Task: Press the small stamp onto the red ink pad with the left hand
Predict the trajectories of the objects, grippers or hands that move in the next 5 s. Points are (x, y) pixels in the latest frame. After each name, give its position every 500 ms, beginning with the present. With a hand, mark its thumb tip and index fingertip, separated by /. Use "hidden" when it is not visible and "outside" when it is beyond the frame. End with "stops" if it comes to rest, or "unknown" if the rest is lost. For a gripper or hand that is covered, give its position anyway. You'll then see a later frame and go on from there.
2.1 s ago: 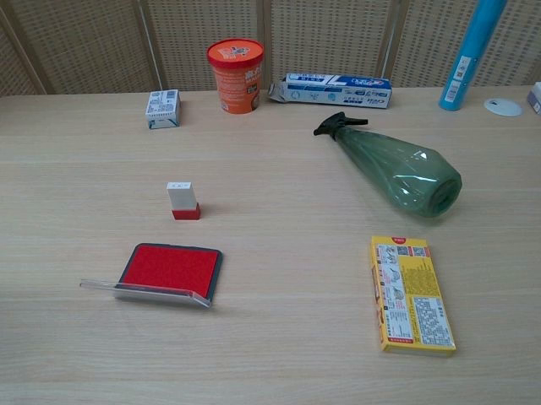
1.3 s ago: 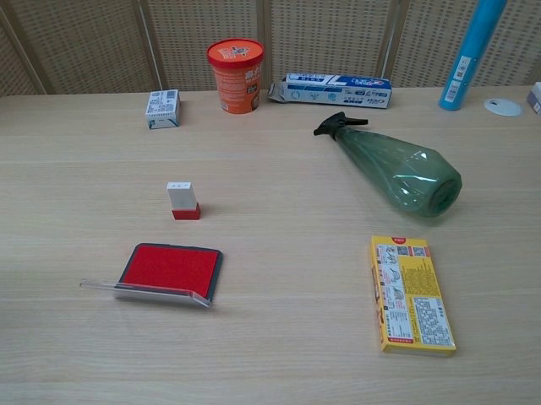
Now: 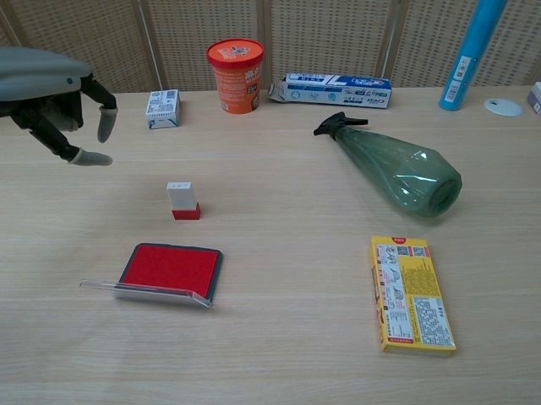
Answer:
small white and red stamp: (183, 201) (183, 201) (183, 201) (183, 201) (183, 201) (184, 199) (185, 197) (184, 192) (172, 200) (149, 235) (156, 248)
left robot hand: (111, 160)/(101, 141) (151, 172)/(144, 154) (174, 192)/(169, 175) (175, 193)/(171, 176) (180, 197)/(178, 182) (185, 200)/(182, 184) (187, 198)/(183, 184) (186, 191)/(182, 178) (170, 200)/(170, 184) (146, 237)/(149, 220) (154, 250)/(156, 234)

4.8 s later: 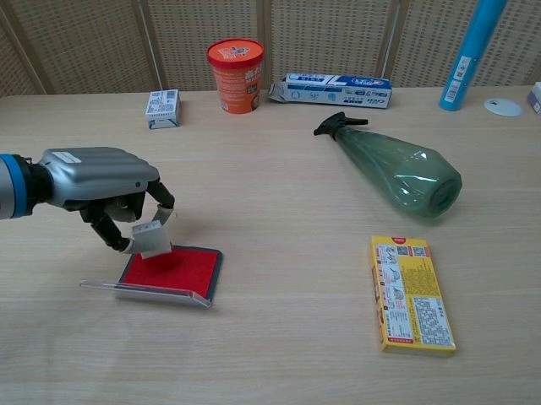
small white and red stamp: (154, 245) (159, 254) (160, 249) (146, 209) (148, 200) (144, 207) (138, 210) (133, 211) stops
left robot hand: (152, 246)/(154, 229) (157, 256)/(160, 241) (158, 251)/(161, 235) (144, 210)/(145, 194) (149, 201)/(146, 186) (148, 207)/(140, 192) (143, 210)/(133, 195) (135, 215)/(122, 197) (131, 220)/(114, 201) (119, 220)/(100, 203) (96, 213)/(73, 195)

